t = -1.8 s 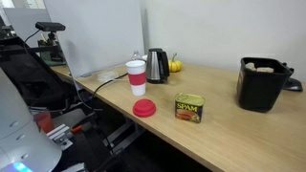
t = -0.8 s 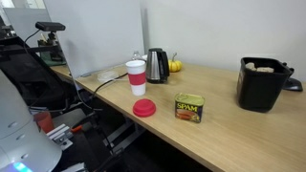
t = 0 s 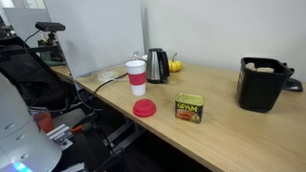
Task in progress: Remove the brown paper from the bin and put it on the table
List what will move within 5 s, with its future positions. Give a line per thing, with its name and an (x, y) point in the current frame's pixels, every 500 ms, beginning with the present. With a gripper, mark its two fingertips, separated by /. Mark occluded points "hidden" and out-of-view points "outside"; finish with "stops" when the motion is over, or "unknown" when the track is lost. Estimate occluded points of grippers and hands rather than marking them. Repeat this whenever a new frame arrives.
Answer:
gripper: outside outside outside outside outside (137, 4)/(138, 5) (140, 3)/(140, 5) (141, 3)/(142, 4) (166, 5)/(167, 3) (197, 18)/(198, 14) (202, 18)/(202, 14)

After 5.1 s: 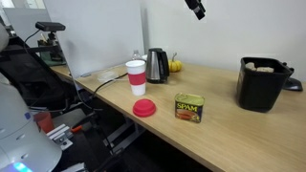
gripper: (202, 18)/(202, 14) (202, 17)/(203, 13) (216, 11)/(217, 6) (219, 5)/(223, 2) outside outside outside (221, 2)/(231, 2) (225, 17)/(237, 15) (236, 26)/(248, 23) (243, 42)/(256, 38)

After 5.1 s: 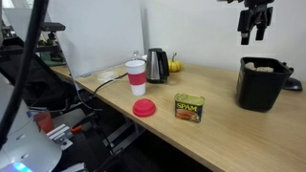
gripper: (245, 45)/(258, 41) (251, 56)/(264, 49) (255, 58)/(268, 51) (255, 58)/(268, 51) (255, 58)/(268, 51) (255, 58)/(268, 51) (256, 57)/(267, 49) (259, 55)/(266, 47) (260, 57)/(265, 48) stops

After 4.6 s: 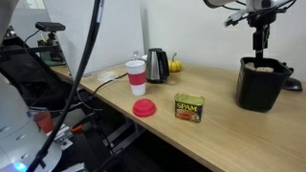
crumpled brown paper: (259, 72) (259, 72) (259, 72) (259, 72) (259, 72) (259, 72) (259, 73) (262, 71) (269, 59) (277, 44) (252, 24)
gripper: (259, 58)/(263, 49) (261, 58)/(264, 49) (261, 61)/(260, 53) (260, 66)/(257, 57) (262, 70)/(259, 61) (264, 77)/(261, 67) (266, 77)/(265, 71) (272, 72)/(271, 71) (281, 61)/(281, 61) (290, 39)/(290, 39) (264, 16)/(264, 16)

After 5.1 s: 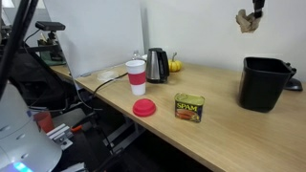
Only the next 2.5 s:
crumpled brown paper: (248, 21) (232, 39) (216, 56) (205, 69) (205, 77) (205, 84)
gripper: (257, 18)/(257, 17) (236, 53)/(236, 53) (223, 62)/(223, 62) (209, 69)/(209, 69) (212, 63)/(210, 59) (214, 58)/(211, 52)

